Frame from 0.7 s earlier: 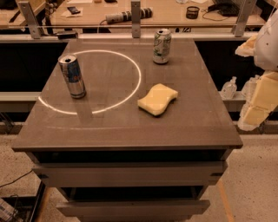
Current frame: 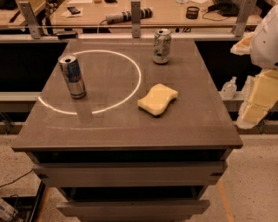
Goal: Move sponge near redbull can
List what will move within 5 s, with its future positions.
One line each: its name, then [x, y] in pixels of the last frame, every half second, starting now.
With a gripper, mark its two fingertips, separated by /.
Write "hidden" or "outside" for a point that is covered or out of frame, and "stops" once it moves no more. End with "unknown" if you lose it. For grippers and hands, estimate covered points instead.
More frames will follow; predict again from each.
yellow sponge: [158, 100] [158, 100] [158, 100] [158, 100] [158, 100] [158, 100] [158, 100] [158, 100] [158, 100] [156, 99] [152, 95]
robot gripper: [232, 51]/[243, 127] [208, 52]/[228, 121] [184, 52]/[212, 115] [166, 54]/[199, 110] [149, 55]/[187, 104] [145, 64]/[187, 107] [141, 71]/[186, 111] [135, 79]/[183, 115] [130, 85]/[176, 115] [129, 90]/[167, 112] [134, 95]/[156, 108]

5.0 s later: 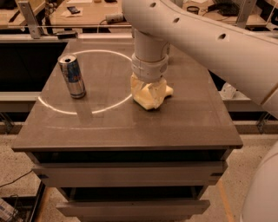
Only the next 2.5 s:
yellow sponge: [152, 95] [147, 91] [142, 86] [134, 83] [119, 84] [104, 84]
robot gripper: [134, 95]/[156, 108] [130, 88]/[148, 102] [126, 82]/[140, 97] [118, 77]/[129, 94] [103, 76]/[113, 93] [88, 76]/[97, 93]

